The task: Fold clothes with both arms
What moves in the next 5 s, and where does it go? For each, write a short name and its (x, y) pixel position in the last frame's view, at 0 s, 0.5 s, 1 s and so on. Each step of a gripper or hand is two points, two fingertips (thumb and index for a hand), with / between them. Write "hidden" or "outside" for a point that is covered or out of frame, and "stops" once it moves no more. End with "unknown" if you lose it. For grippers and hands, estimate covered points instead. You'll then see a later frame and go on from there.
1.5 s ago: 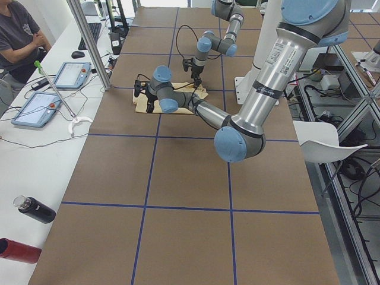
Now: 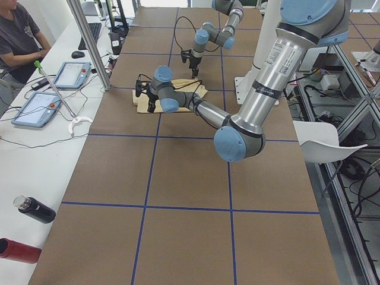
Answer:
human hand on the left: (43, 51)/(46, 53) (53, 53)/(57, 56) (64, 55)/(68, 59) (70, 53)/(75, 56) (73, 47)/(77, 49) (75, 41)/(79, 42) (75, 40)/(80, 42) (75, 40)/(80, 42) (75, 39)/(80, 41) (74, 37)/(78, 38) (73, 36)/(78, 37)
robot's right gripper: (193, 78)/(190, 69) (191, 78)/(188, 69) (181, 84)/(178, 75) (174, 87)/(171, 77) (174, 87)/(171, 77) (174, 87)/(171, 77) (174, 87)/(171, 78) (171, 85)/(170, 79) (170, 84)/(169, 79) (169, 82)/(168, 77) (168, 75)/(166, 70)

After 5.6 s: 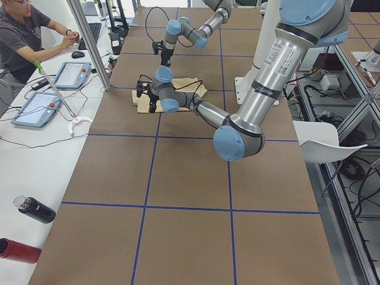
robot's left gripper: (150, 111)/(150, 97) (149, 109)/(150, 96) (150, 107)/(151, 93) (151, 107)/(152, 93) (157, 105)/(158, 91) stops
robot's right gripper: (164, 71)/(162, 66) (158, 75)/(156, 69) (164, 77)/(163, 71) (179, 75)/(179, 68) (182, 79)/(187, 74) (188, 85)/(195, 80) (191, 86)/(199, 81) (192, 87)/(200, 83) stops

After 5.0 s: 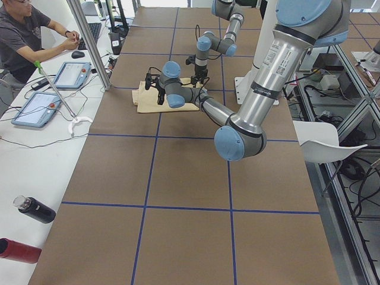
robot's left gripper: (158, 102)/(160, 89) (159, 103)/(160, 89) (159, 103)/(160, 89) (159, 103)/(160, 89) (160, 102)/(161, 88) (175, 100)/(174, 86) (196, 100)/(192, 87) (201, 107)/(196, 96) (203, 108)/(199, 98) (202, 106)/(200, 101) (201, 102)/(201, 102)
robot's right gripper: (194, 89)/(201, 84) (195, 89)/(201, 85) (195, 88)/(200, 85) (197, 86)/(197, 86) (196, 85)/(196, 85) (196, 81)/(197, 81) stops

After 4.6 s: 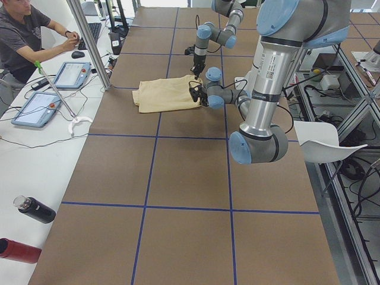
pale yellow shirt: (169, 94) (172, 94) (176, 93) (183, 92) (188, 91) (183, 91) (178, 91) (173, 91) stops
robot's left gripper: (201, 105)/(200, 102) (201, 101)/(201, 101) (211, 95)/(211, 95) (221, 91)/(221, 91) (215, 88)/(214, 88) (194, 85)/(194, 84) (173, 89)/(173, 88) (162, 94)/(162, 94) (160, 97)/(160, 96) (161, 100)/(159, 91) (159, 103)/(157, 90)
robot's right gripper: (196, 80)/(196, 80) (197, 79)/(198, 79) (209, 82)/(210, 82) (220, 77)/(220, 77) (211, 74)/(211, 74) (194, 73)/(194, 72) (174, 71)/(175, 71) (160, 74)/(160, 74) (158, 78)/(158, 77) (154, 77)/(161, 76) (150, 72)/(159, 71)

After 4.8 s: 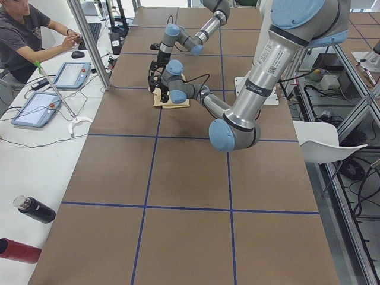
robot's left gripper: (161, 101)/(159, 88) (153, 109)/(152, 95) (140, 114)/(140, 99) (134, 121)/(134, 106) (135, 133)/(135, 118) (131, 146)/(134, 131) (122, 166)/(130, 152) (121, 190)/(133, 175) (135, 196)/(144, 177) (150, 218)/(161, 199) (153, 213)/(162, 192)
robot's right gripper: (152, 76)/(162, 75) (147, 64)/(155, 61) (145, 38)/(151, 35) (154, 29)/(158, 25) (159, 21)/(160, 16) (170, 15)/(171, 10) (175, 15)/(176, 9) (177, 16)/(178, 10) (181, 17)/(182, 12) (186, 17)/(187, 13) (188, 18)/(189, 13)

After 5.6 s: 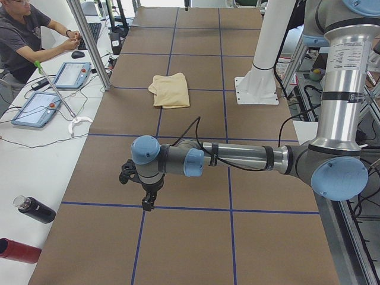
human hand on the left: (75, 39)/(80, 40) (75, 39)/(80, 40) (74, 39)/(80, 39) (74, 39)/(80, 40) (75, 39)/(80, 40) (75, 39)/(80, 41) (74, 40)/(79, 41) (73, 40)/(78, 42) (61, 44)/(65, 46) (49, 49)/(53, 52) (41, 60)/(45, 63)
human hand on the right: (73, 36)/(77, 39) (73, 36)/(77, 39) (73, 36)/(78, 38) (73, 36)/(77, 38) (72, 36)/(77, 39) (71, 37)/(76, 39) (71, 38)/(76, 40) (70, 39)/(76, 41) (58, 41)/(62, 44) (46, 43)/(50, 46) outside

